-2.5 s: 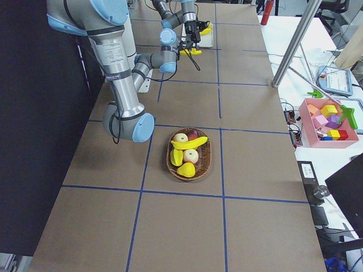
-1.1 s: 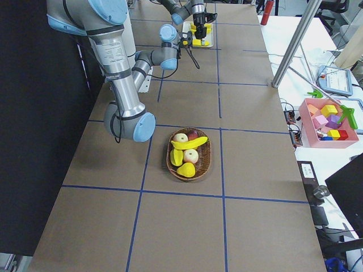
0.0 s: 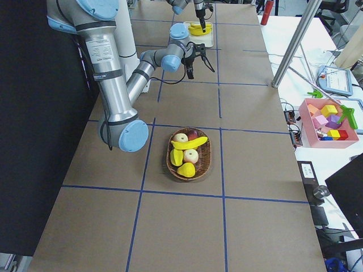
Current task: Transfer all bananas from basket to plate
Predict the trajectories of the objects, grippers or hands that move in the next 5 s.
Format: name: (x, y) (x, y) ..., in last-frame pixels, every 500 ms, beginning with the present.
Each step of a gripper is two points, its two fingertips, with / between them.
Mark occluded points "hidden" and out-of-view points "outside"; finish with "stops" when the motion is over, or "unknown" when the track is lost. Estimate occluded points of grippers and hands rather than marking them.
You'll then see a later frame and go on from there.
yellow banana: (189, 144) (189, 144) (189, 144) (189, 144) (189, 144) (189, 144) (189, 144) (189, 144) (190, 143) (195, 136) (199, 129)
robot's right gripper: (191, 65)/(192, 78) (192, 69)/(194, 82) (190, 81)/(192, 94) (186, 100)/(190, 114) (184, 116)/(186, 131) (182, 124)/(181, 140) (186, 133)/(184, 149) (186, 136)/(185, 151) (185, 138)/(183, 153) (184, 141)/(184, 149) (188, 135)/(187, 142)

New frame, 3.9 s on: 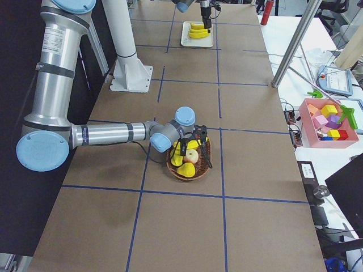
yellow banana: (189, 144) (194, 137) (199, 130) (203, 114) (206, 88) (209, 63) (206, 58) (203, 54) (200, 51) stops
robot's left gripper: (204, 31)/(207, 35) (204, 31)/(207, 35) (204, 31)/(207, 35) (204, 31)/(207, 35) (205, 34)/(210, 37) (205, 36)/(213, 34) (200, 43)/(209, 39) (200, 45)/(210, 40) (197, 52)/(207, 47) (197, 55)/(203, 51) (199, 55)/(202, 53)
robot's right gripper: (185, 137)/(184, 153) (184, 141)/(184, 150) (187, 137)/(187, 144) (198, 114)/(197, 122) (207, 81)/(206, 88) (200, 62)/(199, 68) (191, 54)/(190, 59) (189, 52)/(188, 58) (188, 52)/(187, 58) (187, 51)/(186, 57) (185, 46)/(185, 56)

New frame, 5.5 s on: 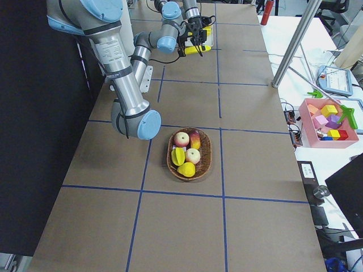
yellow banana: (197, 50) (198, 44) (199, 39) stops
robot's left gripper: (200, 54)/(203, 52) (201, 49)/(203, 48) (201, 38)/(202, 39) (199, 35)/(200, 37) (199, 33)/(201, 38) (203, 23)/(204, 29) outside/(207, 5) outside outside stops
robot's right gripper: (186, 42)/(184, 56) (193, 44)/(192, 59) (197, 67)/(198, 82) (197, 78)/(198, 93) (197, 79)/(199, 94) (201, 88)/(203, 103) (205, 114)/(209, 130) (193, 143)/(198, 163) (193, 153)/(197, 173) (190, 165)/(192, 186) (189, 172)/(190, 194)

